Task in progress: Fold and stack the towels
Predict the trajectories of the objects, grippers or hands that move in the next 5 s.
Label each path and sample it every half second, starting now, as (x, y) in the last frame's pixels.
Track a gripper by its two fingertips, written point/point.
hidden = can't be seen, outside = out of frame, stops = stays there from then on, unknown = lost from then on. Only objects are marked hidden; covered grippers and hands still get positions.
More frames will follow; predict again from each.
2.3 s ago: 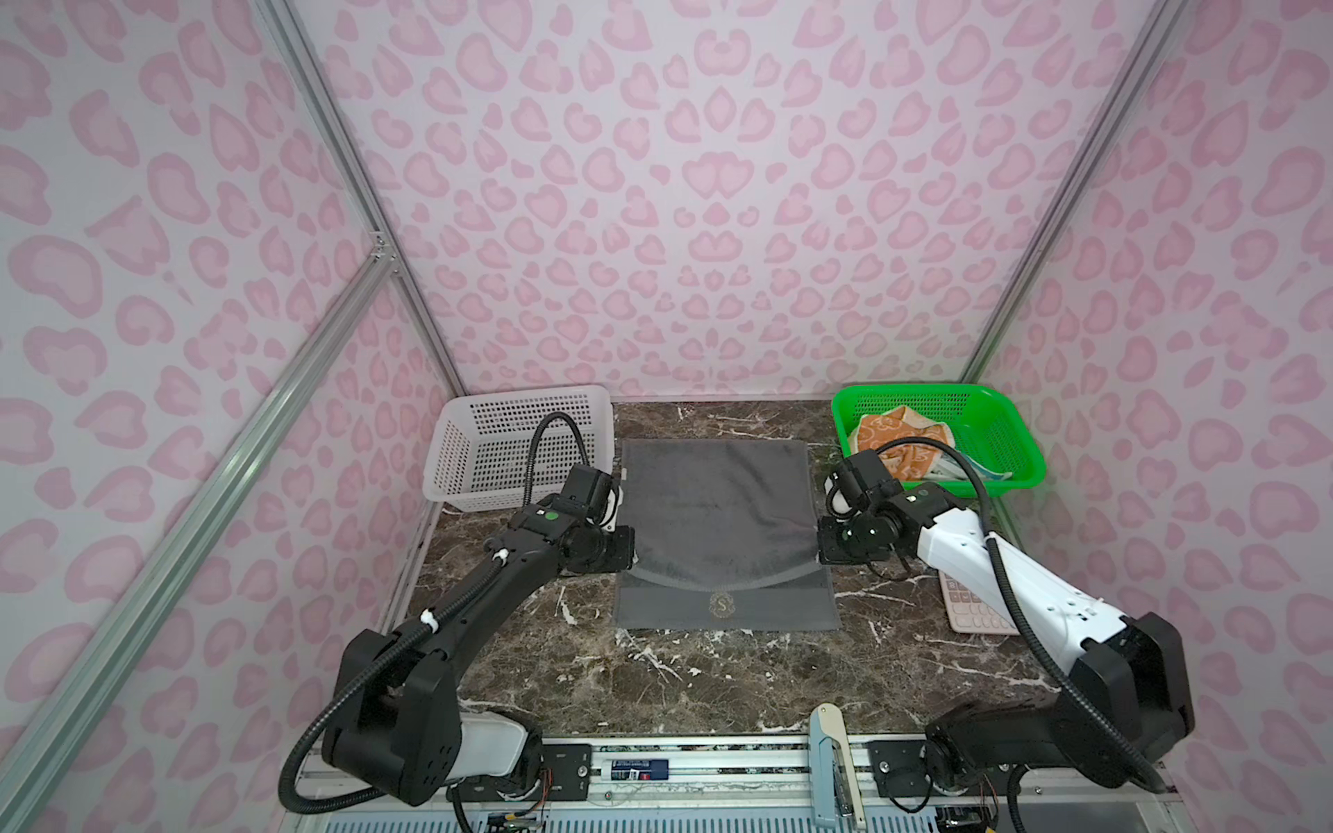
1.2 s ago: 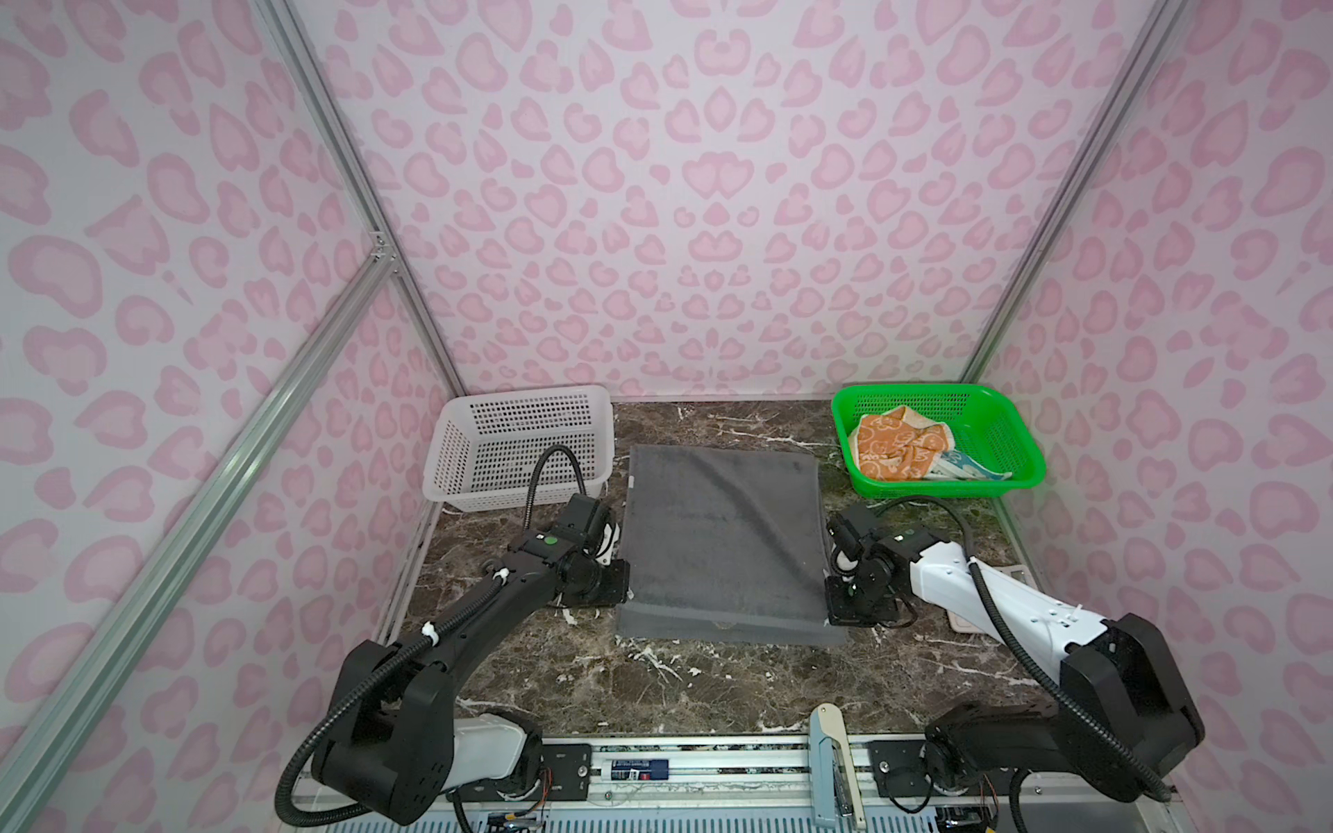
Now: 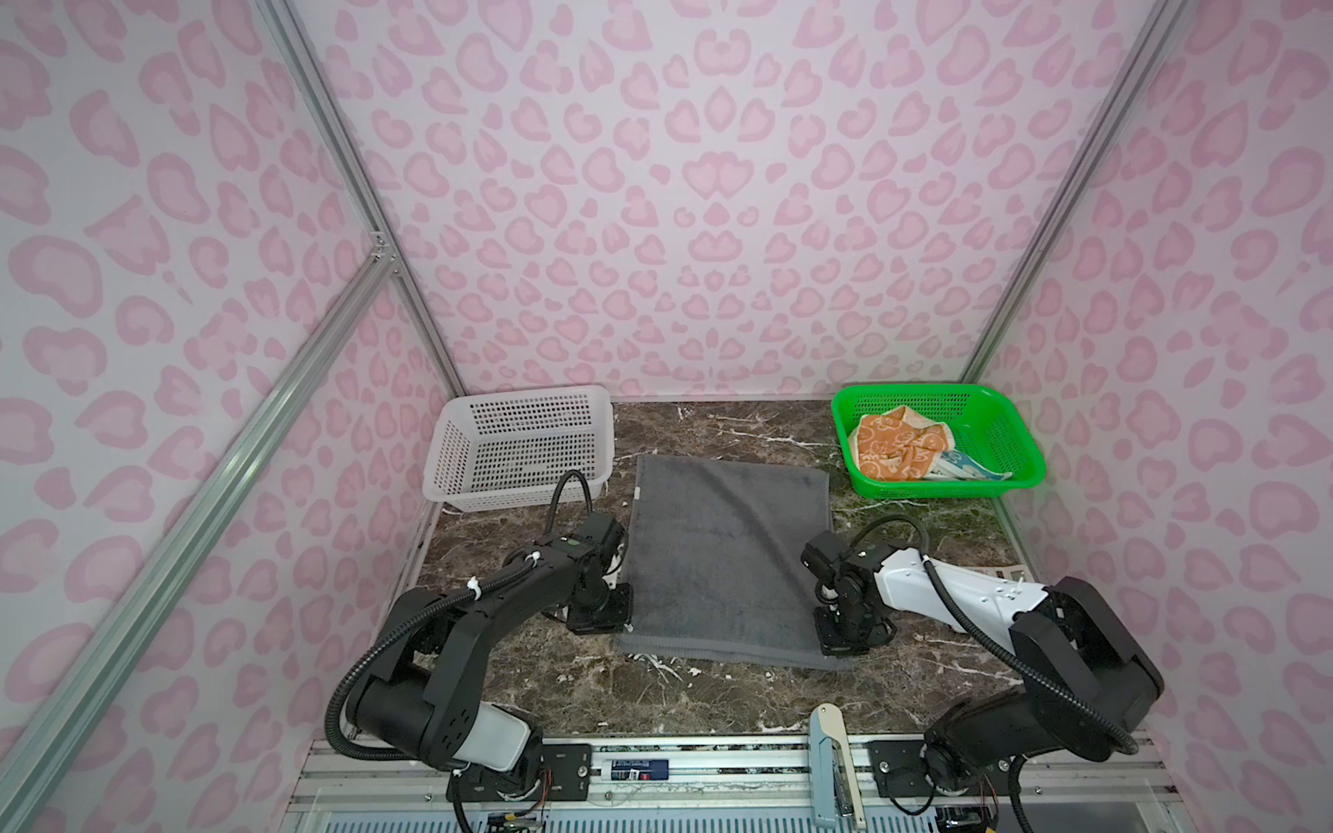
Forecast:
left gripper: (627, 623)/(627, 631) (625, 610)/(623, 623) (653, 579)/(651, 595) (656, 571)/(654, 587) (653, 569)/(651, 584) (650, 566)/(648, 581) (650, 577)/(648, 591) stops
right gripper: (825, 646)/(827, 654) (827, 612)/(831, 627) (804, 529)/(808, 544) (805, 517)/(809, 532) (812, 523)/(816, 538) (819, 529)/(823, 544) stops

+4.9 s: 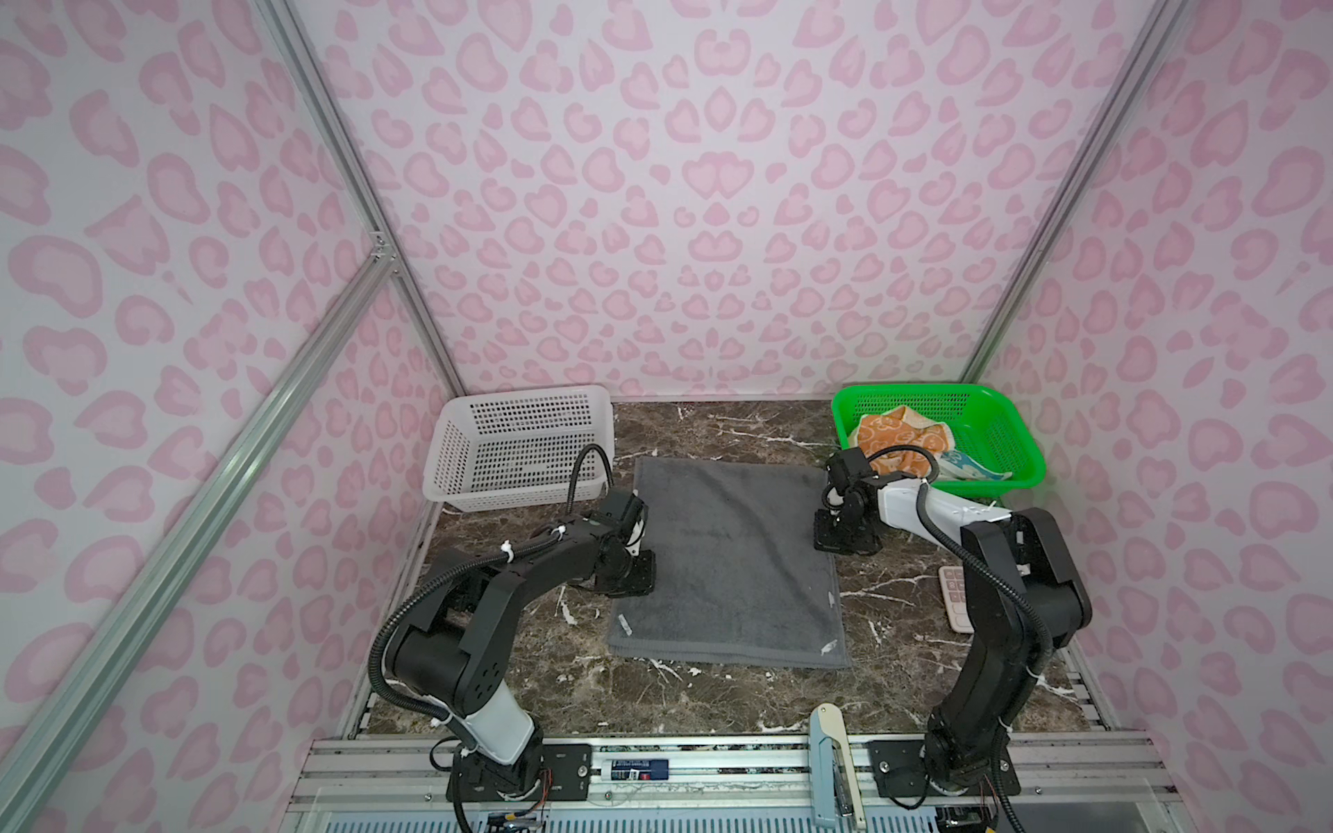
left gripper: (650, 579)/(648, 594) (649, 581)/(647, 595) (654, 563)/(652, 577) (660, 535)/(658, 550) (660, 516)/(658, 530) (658, 488)/(655, 502) (649, 477)/(642, 487) (643, 471)/(635, 479) (642, 474)/(635, 481) stops
right gripper: (816, 537)/(821, 552) (822, 532)/(827, 547) (811, 509)/(815, 523) (786, 484)/(790, 499) (779, 477)/(784, 491) (784, 466)/(790, 480) (786, 464)/(794, 474) (786, 462)/(795, 471) (782, 462)/(790, 471) (789, 461)/(796, 467) (803, 473)/(806, 479)

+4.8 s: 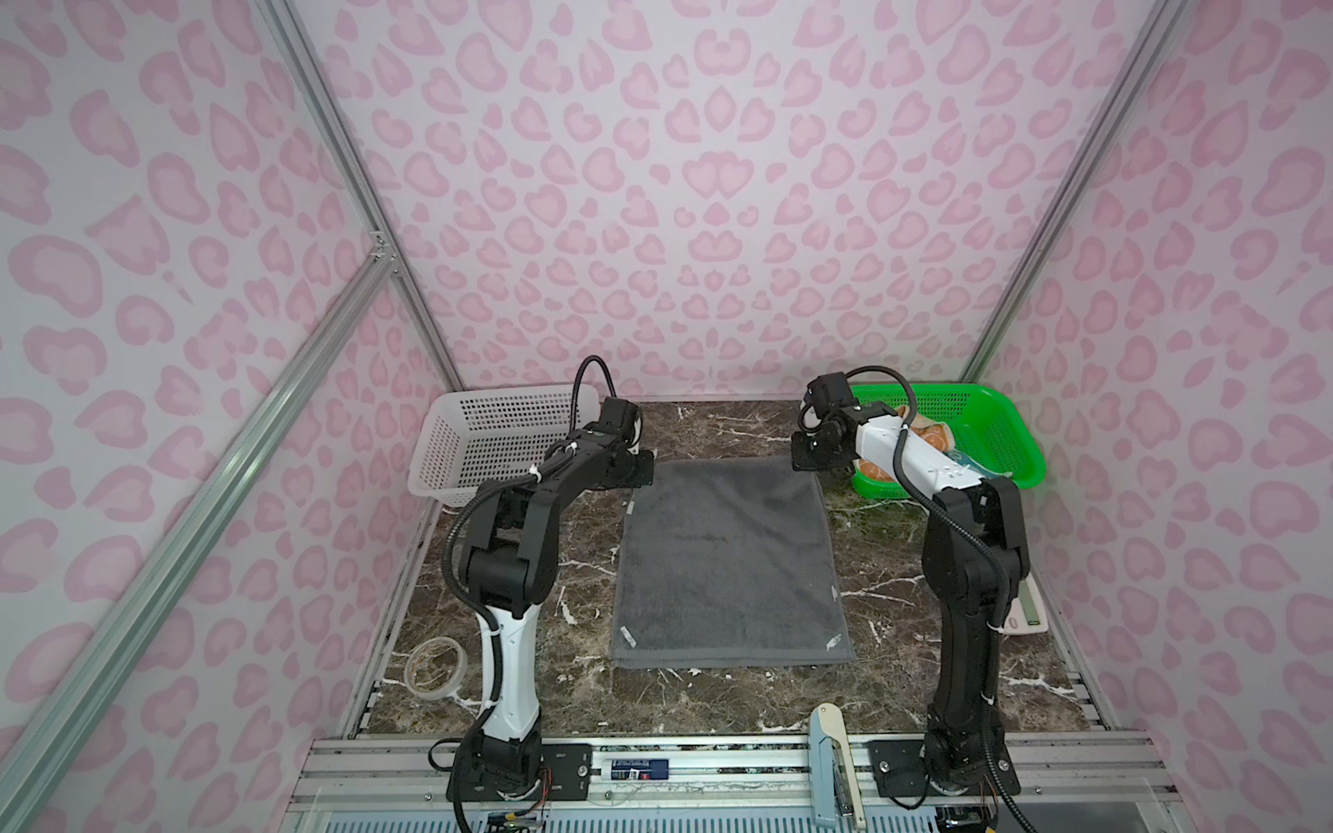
gray towel: (729, 566) (729, 573) (729, 586) (730, 598) stops
left gripper: (644, 479)/(639, 485) (638, 490)/(635, 497) (631, 517)/(629, 526) (629, 556)/(627, 564) (629, 583)/(627, 591) (645, 582)/(642, 592) (653, 586)/(649, 599) (640, 605)/(638, 616) (635, 612)/(633, 622) (631, 618)/(629, 626) (626, 621)/(623, 629)
right gripper: (796, 462)/(800, 469) (813, 488)/(815, 496) (824, 522)/(824, 531) (827, 562)/(829, 571) (830, 590)/(832, 598) (816, 593)/(820, 603) (802, 597)/(806, 609) (813, 609)/(817, 621) (830, 617)/(833, 626) (840, 624)/(842, 633) (842, 633)/(845, 641)

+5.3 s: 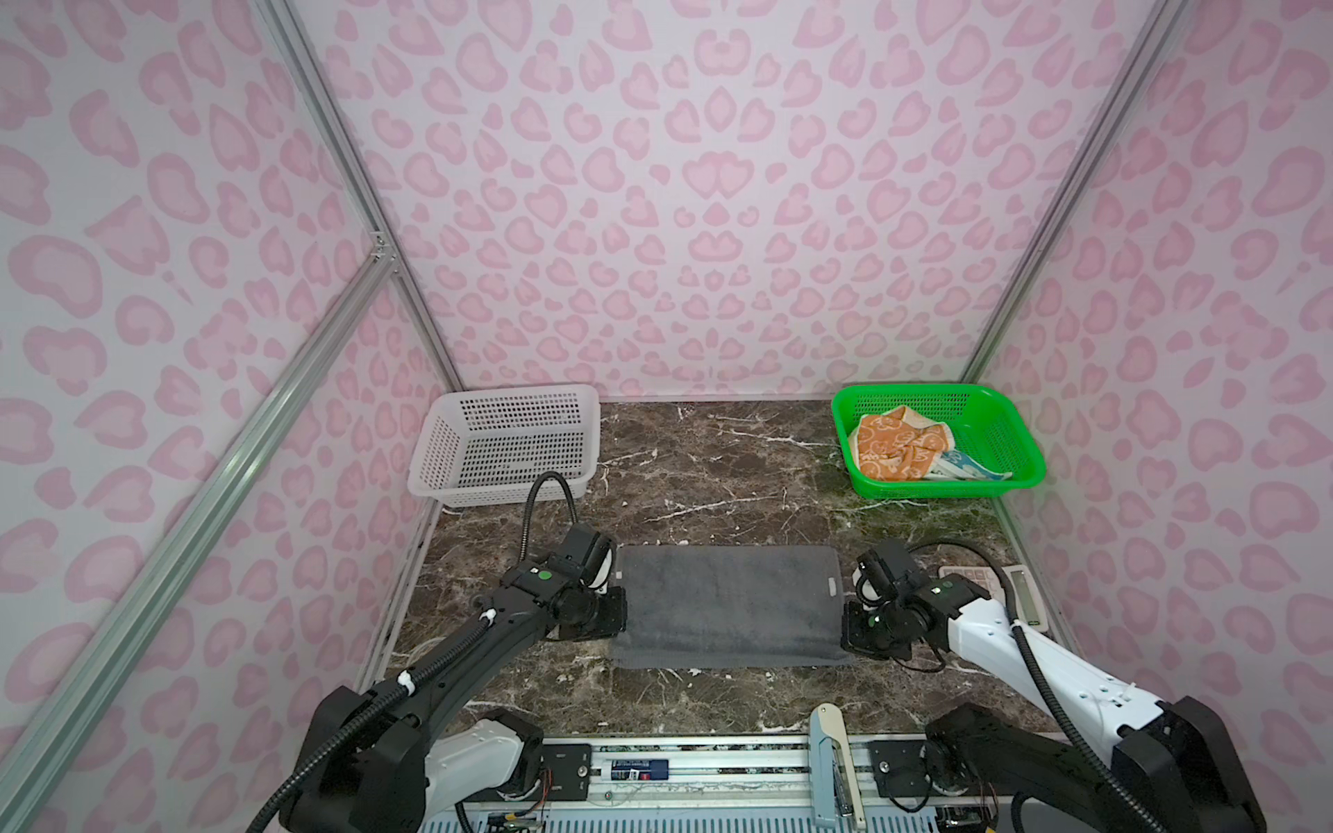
gray towel: (731, 608) (731, 608) (731, 608) (729, 608) (727, 607) (732, 601) (735, 595) (735, 592) (735, 587) (687, 519) (639, 451)
left gripper: (623, 623)/(621, 631) (621, 586)/(621, 602) (612, 537)/(616, 558) (608, 535)/(612, 556) (608, 550)/(615, 570) (622, 561)/(630, 580) (632, 555)/(638, 573) (646, 548)/(648, 562) (646, 541)/(648, 552) (623, 466)/(624, 477) (600, 390)/(600, 402)
right gripper: (844, 637)/(846, 646) (799, 636)/(811, 653) (741, 643)/(763, 667) (693, 666)/(711, 682) (675, 662)/(692, 672) (689, 641)/(704, 652) (689, 620)/(706, 634) (688, 616)/(707, 632) (683, 616)/(710, 639) (698, 599)/(723, 625) (713, 582)/(735, 611)

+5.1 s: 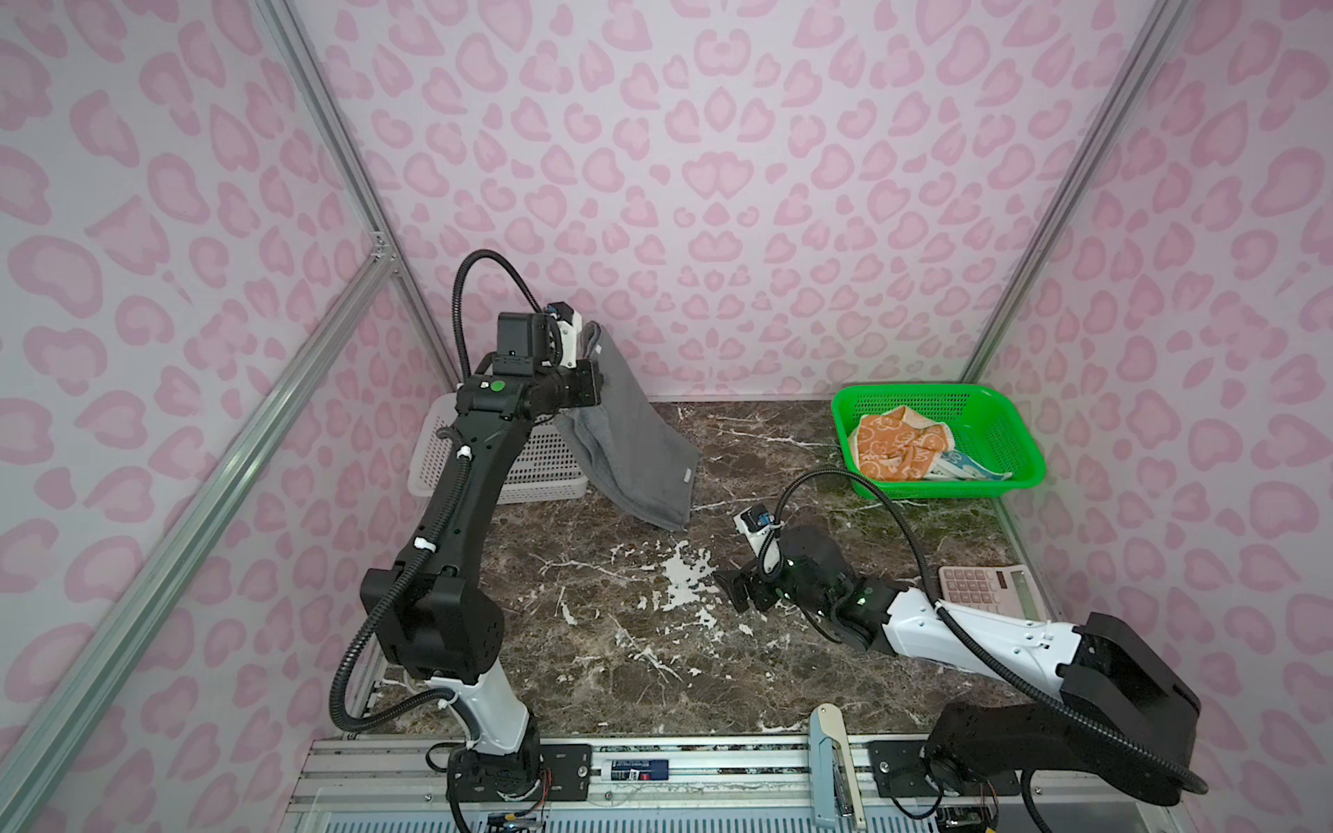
gray towel: (629, 437) (582, 418) (544, 410) (533, 421) (530, 429) (523, 434) (514, 439) (501, 444) (483, 450) (474, 452) (468, 452)
left gripper: (596, 375)/(596, 387) (539, 359)/(540, 372) (483, 350)/(485, 362) (469, 369)/(471, 381) (464, 384)/(466, 397) (459, 400)/(461, 413) (451, 406)/(453, 419) (441, 409)/(444, 421) (429, 412)/(435, 423) (429, 409)/(443, 423) (466, 396)/(474, 418)
right gripper: (716, 579)/(737, 608) (713, 583)/(734, 611) (708, 587)/(729, 614) (706, 589)/(727, 616) (706, 591)/(727, 618) (701, 590)/(722, 617) (699, 587)/(720, 615) stops

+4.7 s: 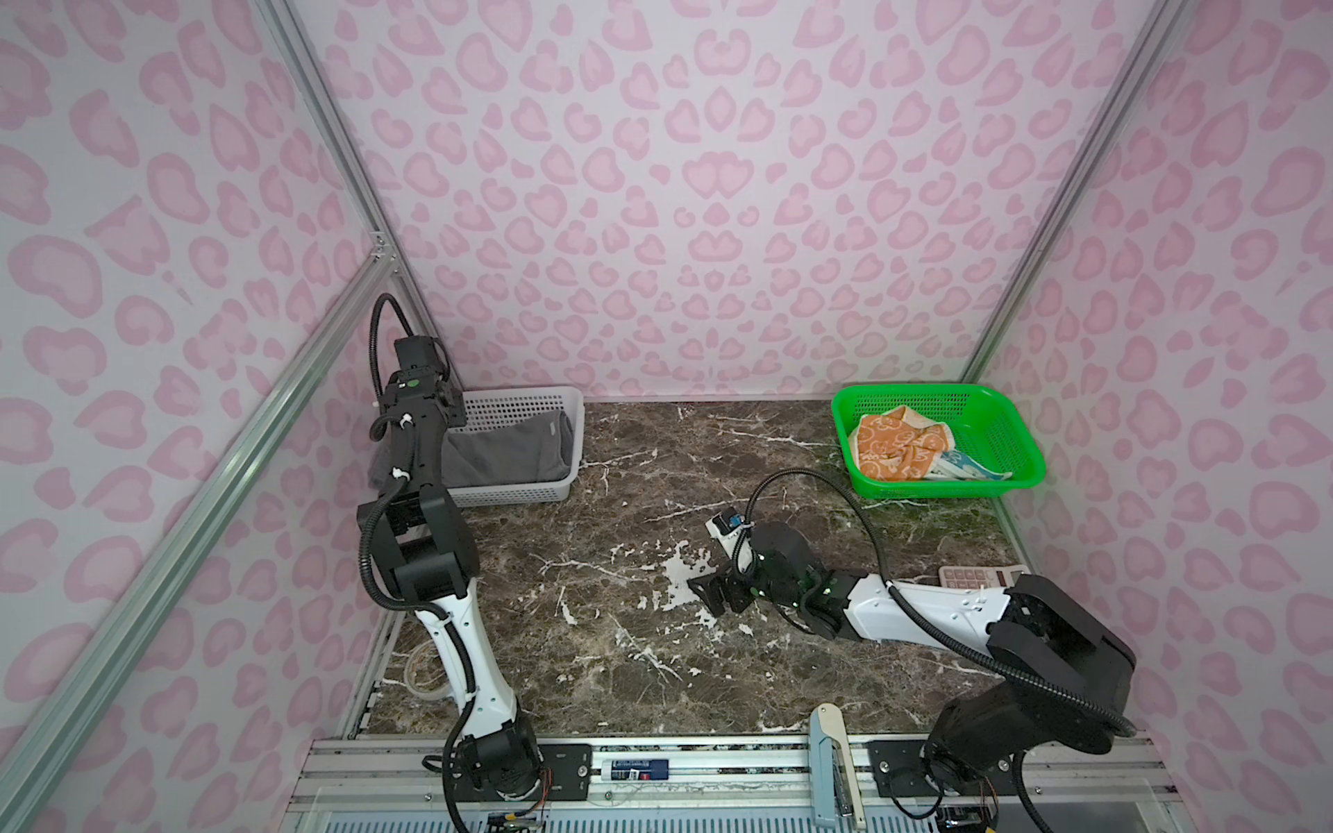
orange patterned towel: (900, 444) (900, 444) (900, 444) (900, 444) (899, 446) (898, 449) (898, 451) (899, 437) (915, 416) (924, 418) (914, 432)
blue patterned towel: (952, 462) (952, 462) (952, 462) (952, 462) (952, 462) (952, 462) (948, 462) (914, 457) (886, 449) (891, 451) (896, 455)
left gripper: (431, 406)/(448, 423) (489, 389)/(492, 414) (525, 392)/(527, 423) (602, 446)/(602, 479) (642, 474)/(640, 505) (682, 503)/(678, 531) (704, 519)/(701, 546) (713, 516)/(711, 545) (725, 506)/(721, 535) (735, 504)/(729, 534) (739, 507)/(732, 536)
right gripper: (689, 583)/(712, 612) (689, 581)/(712, 610) (735, 519)/(754, 550) (806, 466)/(816, 498) (831, 454)/(845, 478) (856, 442)/(874, 458) (869, 441)/(881, 450) (883, 417)/(888, 426) (911, 395)/(914, 405) (916, 392)/(918, 402) (901, 405)/(904, 416)

